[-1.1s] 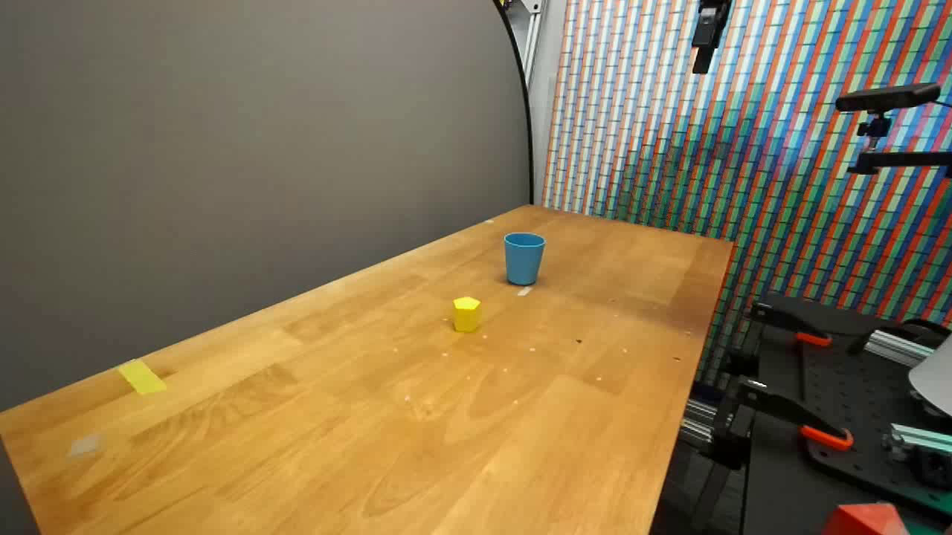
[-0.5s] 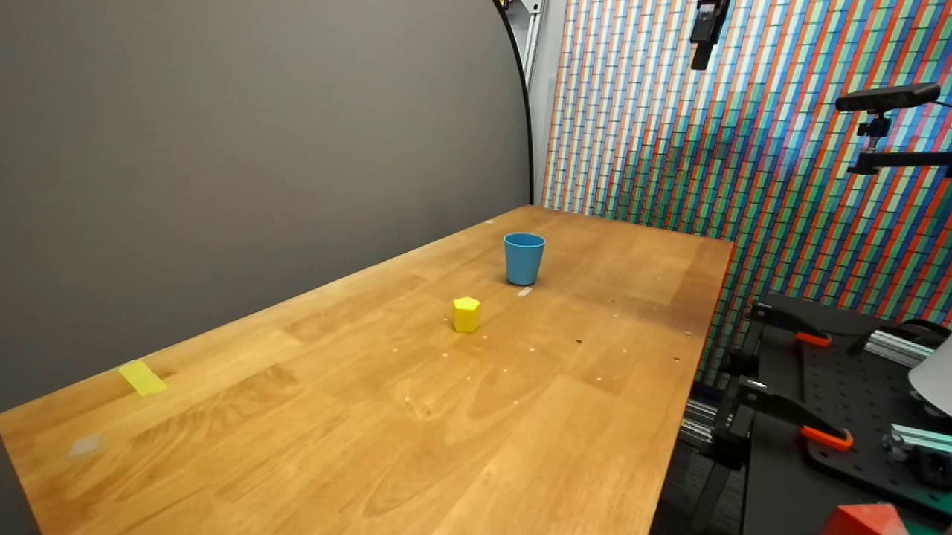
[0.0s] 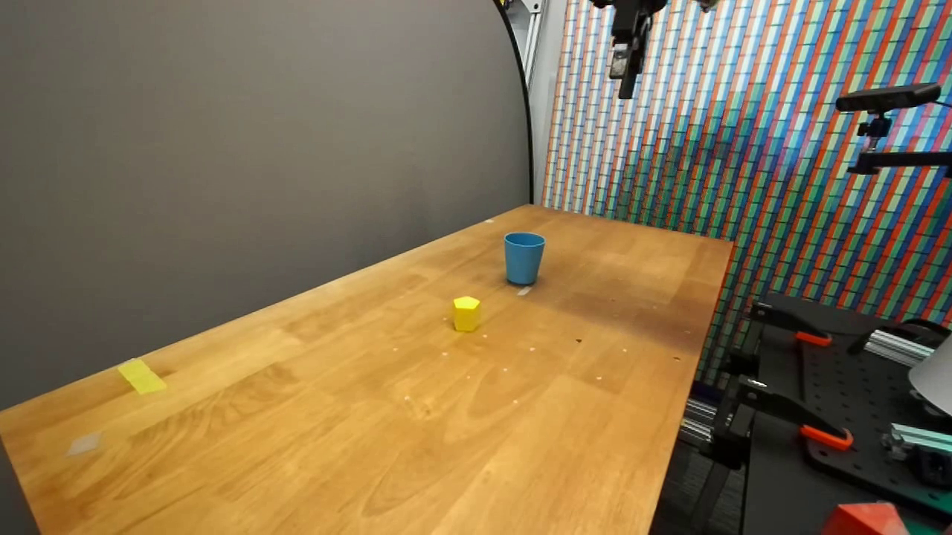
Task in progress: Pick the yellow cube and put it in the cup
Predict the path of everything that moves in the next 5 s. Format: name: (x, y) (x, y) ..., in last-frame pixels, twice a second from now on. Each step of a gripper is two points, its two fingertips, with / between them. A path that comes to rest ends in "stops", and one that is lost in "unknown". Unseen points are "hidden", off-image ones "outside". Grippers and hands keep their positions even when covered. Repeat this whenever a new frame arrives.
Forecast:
yellow block: (467, 314) (467, 314) (467, 314) (467, 314) (467, 314) (468, 311) (471, 308) (476, 257) (487, 200) (505, 205) (516, 208)
gripper: (625, 100)/(618, 83) (535, 174)/(522, 167) (474, 240)/(458, 242) (471, 276)/(450, 289) (468, 287)/(444, 308) (482, 294)/(454, 317) (484, 307)/(464, 324) (477, 260)/(461, 268) (501, 194)/(483, 197) (515, 210)/(496, 212) (528, 208)/(509, 211)

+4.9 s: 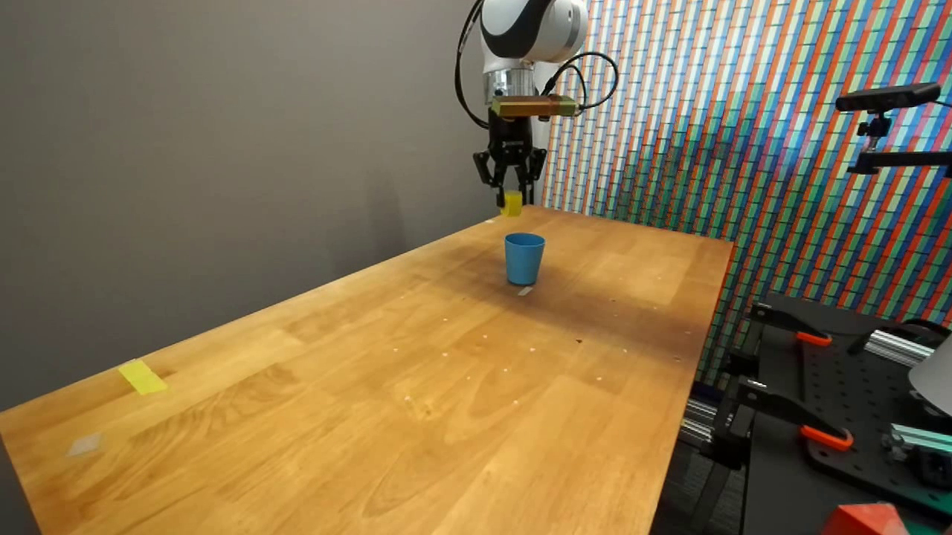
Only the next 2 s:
yellow block: (512, 204) (526, 220) (531, 233) hidden hidden
gripper: (523, 205)/(504, 208) (540, 223)/(520, 226) (540, 233)/(518, 238) (534, 203)/(494, 208) (537, 127)/(507, 124)

